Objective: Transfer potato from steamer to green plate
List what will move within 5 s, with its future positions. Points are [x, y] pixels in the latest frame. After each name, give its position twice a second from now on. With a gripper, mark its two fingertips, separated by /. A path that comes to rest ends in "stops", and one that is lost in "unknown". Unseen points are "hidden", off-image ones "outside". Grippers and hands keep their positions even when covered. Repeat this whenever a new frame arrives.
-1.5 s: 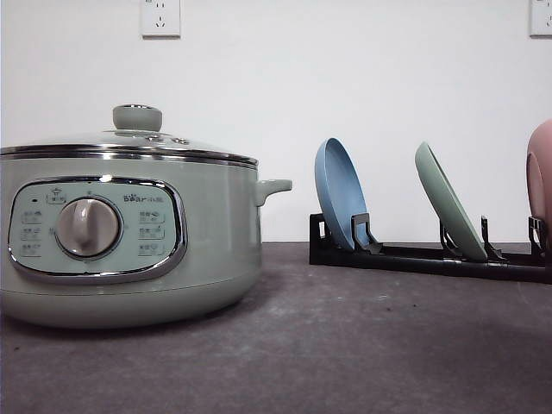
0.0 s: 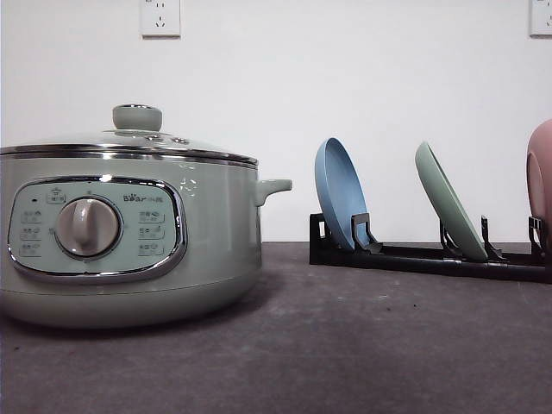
green plate: [451, 203] [451, 203] [451, 203] [451, 203] [451, 203] [451, 203] [451, 203] [451, 203] [451, 197] [448, 155] [453, 100]
right gripper: outside outside outside outside outside [418, 57]/[467, 81] [412, 115]/[451, 130] [407, 163]/[437, 168] [416, 159]/[428, 157] [419, 112]/[431, 109] [423, 48]/[434, 45]

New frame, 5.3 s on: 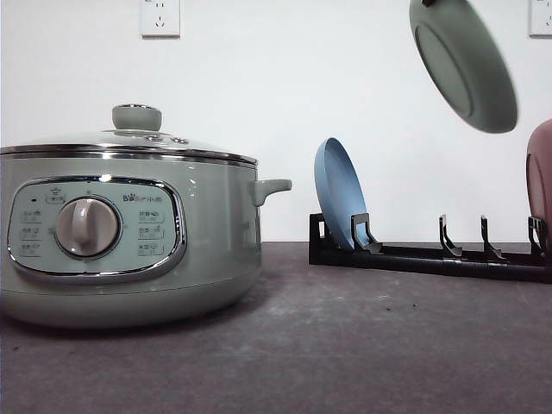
green plate: [463, 62] [449, 142] [434, 221] [422, 294] [419, 331] [417, 341] stops
left gripper: outside outside outside outside outside outside outside outside outside [91, 51]/[152, 21] [102, 88]/[162, 66]
right gripper: [425, 5]/[434, 1] [414, 108]/[421, 99] [404, 211]/[407, 198] [394, 310]/[396, 292] [382, 369]/[393, 332] [333, 247]/[367, 223] outside outside outside outside outside

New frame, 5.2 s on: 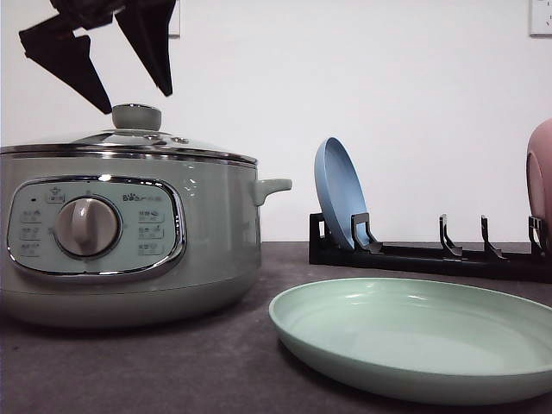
glass steamer lid: [129, 140] [129, 140] [129, 140] [129, 140] [129, 140] [128, 136] [98, 75] [44, 54] [28, 59] stops
left gripper: [109, 112]/[169, 95] [111, 130]/[168, 118] [118, 127]/[167, 120] [118, 128]/[165, 121] [119, 128]/[161, 121] [118, 126]/[160, 119] [71, 55]/[113, 47] outside outside outside outside
right gripper: outside outside outside outside outside outside outside outside outside [184, 0]/[230, 16] [108, 96]/[166, 124]

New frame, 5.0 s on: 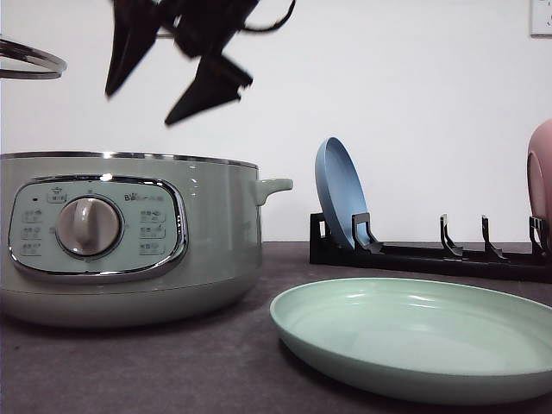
glass steamer lid: [28, 59] [28, 59] [28, 59] [28, 59] [28, 59] [31, 57] [40, 50] [48, 44] [53, 40] [66, 38] [83, 41]
brown potato: hidden hidden hidden hidden hidden [214, 50] [321, 14] [399, 104] [427, 259] [427, 300] [424, 306]
right gripper: [108, 96]/[166, 124] [100, 197]/[158, 205] [95, 223]/[156, 228] [109, 223]/[152, 227] [117, 198]/[163, 203] [142, 77]/[193, 84] outside [364, 96]/[430, 98] [386, 249]/[453, 248] [374, 261]/[448, 268] [344, 195]/[430, 217]

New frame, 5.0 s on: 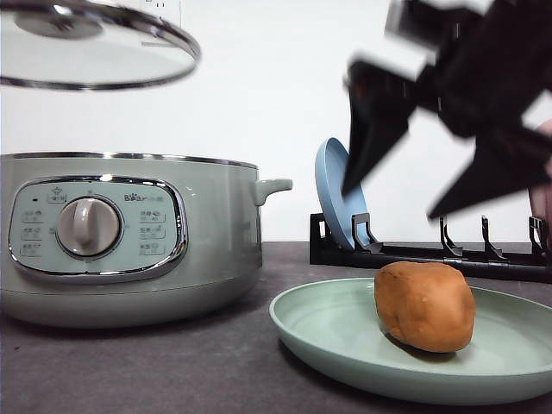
glass steamer lid: [83, 41] [110, 103] [123, 129] [125, 136] stops
left gripper: outside [87, 74]/[135, 72] [114, 111]/[157, 107] [115, 121]/[156, 115] [113, 114]/[154, 107] [99, 68]/[147, 53] outside outside outside outside outside
right gripper: [344, 195]/[430, 217] [369, 77]/[451, 110] [385, 85]/[467, 113] [385, 85]/[467, 113] [383, 84]/[465, 113] [376, 81]/[456, 114] [363, 76]/[439, 124] [363, 78]/[438, 132] [379, 89]/[424, 122] [399, 102]/[407, 108] [400, 103]/[406, 107]

